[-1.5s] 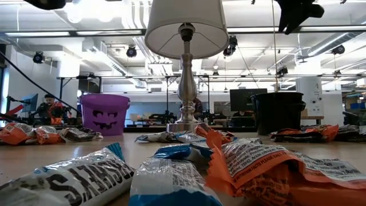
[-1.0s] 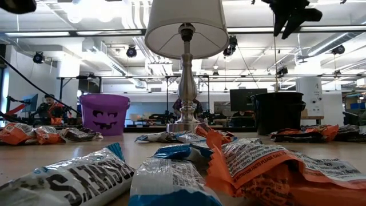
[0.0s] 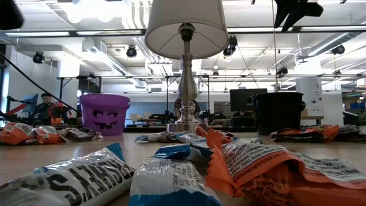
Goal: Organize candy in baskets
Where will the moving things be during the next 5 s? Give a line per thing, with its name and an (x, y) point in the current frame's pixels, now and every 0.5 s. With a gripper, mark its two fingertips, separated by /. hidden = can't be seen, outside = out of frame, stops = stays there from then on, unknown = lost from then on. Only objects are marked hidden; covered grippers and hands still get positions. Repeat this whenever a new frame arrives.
brown wrapped candy bar: (80, 134) (80, 134) (80, 134) (80, 134) (80, 134) (80, 134) (84, 130) (96, 98) (102, 47) (102, 39) (110, 49)
robot's left gripper: outside (54, 60)/(51, 56) (82, 90)/(85, 91) (76, 117)/(79, 120) (79, 122)/(83, 125) (71, 136)/(74, 139) (74, 138)/(74, 139) (92, 97)/(92, 97) (101, 48)/(101, 48) (99, 46)/(99, 46) (108, 54)/(108, 54)
robot's right gripper: (276, 29)/(282, 32) (278, 28)/(284, 31) (278, 28)/(284, 31) (278, 27)/(284, 31) (278, 27)/(283, 30) (278, 27)/(283, 30) (278, 27)/(284, 30) (278, 27)/(284, 31) (279, 32)/(286, 34) (281, 50)/(289, 50) (273, 52)/(280, 51)

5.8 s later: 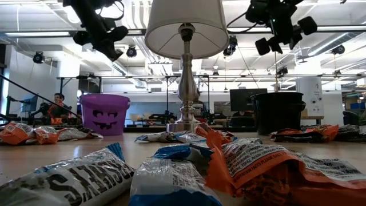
brown wrapped candy bar: (114, 55) (115, 58) (115, 60) (114, 63) (112, 64) (110, 67) hidden hidden hidden hidden hidden
robot's left gripper: (114, 58)/(114, 58) (114, 58)/(114, 58) (108, 62)/(108, 62) (112, 66)/(112, 66) (109, 66)/(109, 66) (108, 69)/(108, 69) (97, 68)/(97, 68) (101, 64)/(101, 63) (100, 67)/(102, 63) (100, 62)/(101, 58) (98, 56)/(99, 52)
robot's right gripper: (282, 52)/(290, 48) (283, 52)/(290, 48) (283, 52)/(291, 49) (284, 56)/(291, 52) (286, 57)/(293, 53) (284, 56)/(292, 52) (276, 50)/(284, 48) (272, 44)/(280, 44) (271, 42)/(279, 43) (266, 29)/(273, 33) (286, 22)/(294, 27)

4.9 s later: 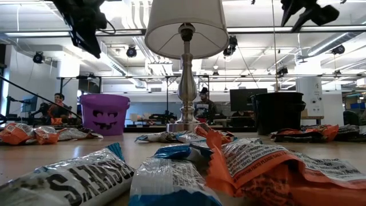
orange wrapped candy: hidden hidden hidden hidden hidden hidden hidden hidden hidden (341, 41) (312, 47)
robot's left gripper: (99, 56)/(99, 53) (98, 54)/(98, 50) (97, 51)/(97, 47) (97, 51)/(97, 47) (96, 50)/(96, 47) stops
robot's right gripper: (283, 26)/(291, 31) (305, 12)/(315, 18) (339, 15)/(350, 21) outside outside outside outside outside outside (365, 42)/(365, 42) (306, 48)/(307, 48)

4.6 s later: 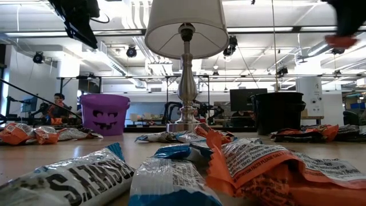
orange wrapped candy: (341, 41) (305, 48) (287, 60) (279, 67) (271, 71) (268, 65) (278, 72) (277, 72) (277, 72) (274, 76) (274, 76)
robot's left gripper: (96, 47)/(95, 43) (97, 48)/(97, 44) (100, 52)/(100, 48) (101, 52)/(100, 48) (100, 52)/(100, 48) (102, 46)/(101, 43) (101, 35)/(101, 31) stops
robot's right gripper: (340, 43)/(340, 43) (305, 50)/(305, 50) (286, 63)/(286, 63) (275, 78)/(276, 78) (270, 72)/(270, 72) (270, 66)/(270, 66) (280, 73)/(280, 73) (279, 73)/(279, 72) (279, 73)/(279, 72) (275, 77)/(275, 77) (275, 78)/(275, 78)

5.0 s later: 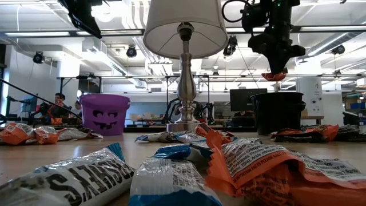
orange wrapped candy: (274, 76) (273, 76) (272, 77) (269, 78) (266, 78) hidden hidden hidden hidden hidden hidden
robot's right gripper: (275, 78)/(275, 78) (274, 78)/(274, 78) (274, 80)/(274, 80) (268, 80)/(268, 80) (268, 79)/(268, 79) (270, 79)/(272, 79) (265, 74)/(267, 74) (252, 72)/(254, 72) (252, 72)/(255, 72) (252, 72)/(255, 72) (255, 73)/(263, 74)

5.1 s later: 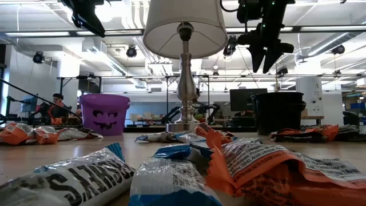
blue and white wrapped candy: (184, 153) (184, 153) (184, 153) (184, 153) (184, 153) (184, 153) (184, 153) (184, 153) (184, 153) (186, 154) (182, 126)
robot's left gripper: (103, 36)/(103, 32) (98, 37)/(97, 32) (94, 26)/(90, 19) outside (125, 28)/(126, 19) (137, 44)/(141, 31) (134, 92)/(149, 78) (184, 101)/(208, 85) (172, 135)/(193, 130) (182, 155)/(199, 152) (185, 138)/(185, 138)
robot's right gripper: (256, 73)/(264, 74) (260, 73)/(266, 74) (259, 51)/(266, 54) (271, 44)/(278, 47) (276, 44)/(282, 46) (283, 33)/(288, 36) (288, 26)/(293, 29) (290, 22)/(295, 26) (294, 17)/(298, 22) stops

